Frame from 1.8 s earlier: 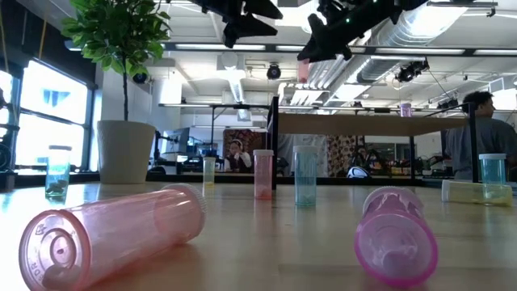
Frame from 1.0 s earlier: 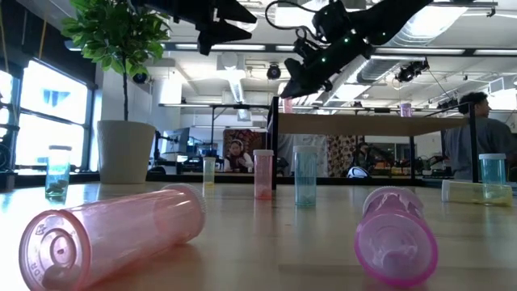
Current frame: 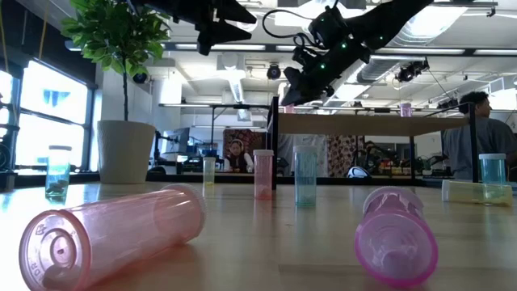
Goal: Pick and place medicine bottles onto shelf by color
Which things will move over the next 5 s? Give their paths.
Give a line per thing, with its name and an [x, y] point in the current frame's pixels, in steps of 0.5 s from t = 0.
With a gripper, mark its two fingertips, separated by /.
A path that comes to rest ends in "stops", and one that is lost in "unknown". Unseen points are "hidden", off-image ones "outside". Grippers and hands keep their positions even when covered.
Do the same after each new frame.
robot's left gripper: [250, 36]/[256, 24] [250, 36]/[256, 24] [250, 37]/[256, 25] [250, 37]/[256, 26] [227, 77]/[233, 70] [212, 110]/[220, 106] [207, 130]/[215, 126] [191, 145]/[201, 143] [192, 164]/[200, 164] [198, 176]/[206, 176] [206, 182]/[214, 183]
robot's right gripper: [282, 105]/[289, 106] [283, 99]/[291, 100] [296, 79]/[302, 82] [317, 63]/[323, 70] [325, 66]/[331, 73] stops

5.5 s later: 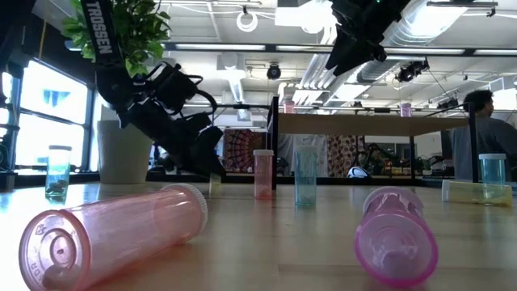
yellow medicine bottle: [215, 172] [215, 172] [215, 172] [212, 165] [215, 123] [222, 60] [230, 35] [247, 45] [257, 41] [262, 37] [263, 36]
robot's left gripper: [215, 176]/[224, 174] [213, 177]/[222, 175] [214, 176]/[220, 175] [215, 176]/[220, 174] [209, 133]/[212, 131] [227, 59]/[229, 53] [237, 51]/[239, 45] [257, 65]/[259, 59] [266, 58]/[268, 52] [272, 48]/[275, 42] [272, 49]/[275, 43]
robot's right gripper: [328, 69]/[334, 75] [328, 69]/[334, 75] [328, 69]/[334, 75] [325, 66]/[331, 73] [313, 51]/[318, 60] outside/[292, 15] outside outside/[268, 11] [261, 6]/[256, 27] [259, 13]/[255, 31] [259, 16]/[256, 26]

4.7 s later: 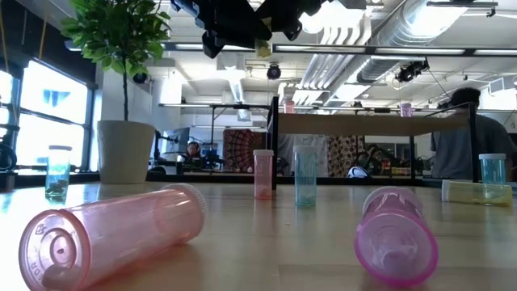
yellow medicine bottle: [263, 36] [263, 36] [266, 39] hidden hidden [350, 54] [338, 78] [332, 91] [328, 98] [330, 105] [328, 111]
robot's left gripper: [272, 49]/[275, 43] [272, 49]/[275, 43] [270, 51]/[277, 38] [267, 45]/[275, 35] [262, 40]/[268, 34] [255, 50]/[261, 43] [252, 53]/[257, 47] stops
robot's right gripper: [259, 14]/[256, 28] [259, 17]/[257, 26] [262, 25]/[261, 33] [281, 17]/[282, 24] outside [348, 37]/[354, 39] [332, 71]/[337, 73] [325, 96]/[330, 97] [323, 89]/[328, 90] [323, 101]/[328, 102] [321, 105]/[326, 106]

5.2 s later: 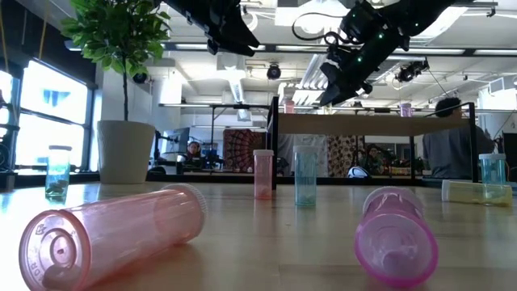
robot's left gripper: [252, 54]/[257, 47] [252, 54]/[257, 48] [251, 55]/[256, 48] [251, 55]/[256, 48] [249, 59]/[253, 52] [248, 59]/[253, 52] [252, 55]/[258, 45] [258, 48]/[264, 36] [260, 46]/[266, 32] stops
robot's right gripper: [321, 106]/[326, 107] [322, 107]/[327, 108] [321, 106]/[328, 107] [320, 94]/[327, 96] [332, 82]/[338, 86] [367, 68]/[374, 75] [418, 65]/[424, 73] [451, 67]/[454, 75] [471, 78]/[472, 88] [481, 117]/[488, 124] [484, 136]/[493, 143]

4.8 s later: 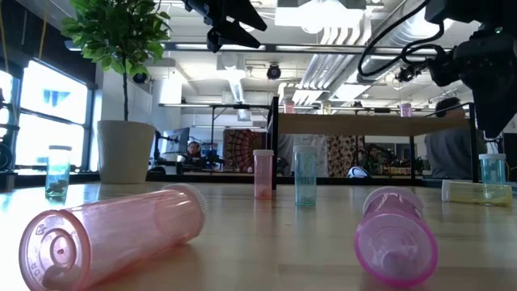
blue medicine bottle: [494, 176] [494, 176] [494, 176] [494, 176] [455, 132] [406, 79] [368, 61] [371, 76] [373, 92] [370, 108] [366, 112]
robot's left gripper: [260, 46]/[266, 32] [260, 46]/[266, 32] [259, 46]/[266, 33] [259, 46]/[266, 33] [259, 47]/[266, 33] [254, 54]/[261, 42] [249, 58]/[257, 48] [248, 60]/[254, 52] stops
robot's right gripper: [483, 131]/[492, 138] [483, 146]/[492, 153] [489, 162]/[497, 165] [489, 164]/[493, 166] [469, 135]/[473, 140] [405, 67]/[411, 75] [367, 52]/[373, 58] [362, 66]/[368, 68] [373, 88]/[379, 88] [367, 103]/[371, 103] [363, 106]/[367, 107]

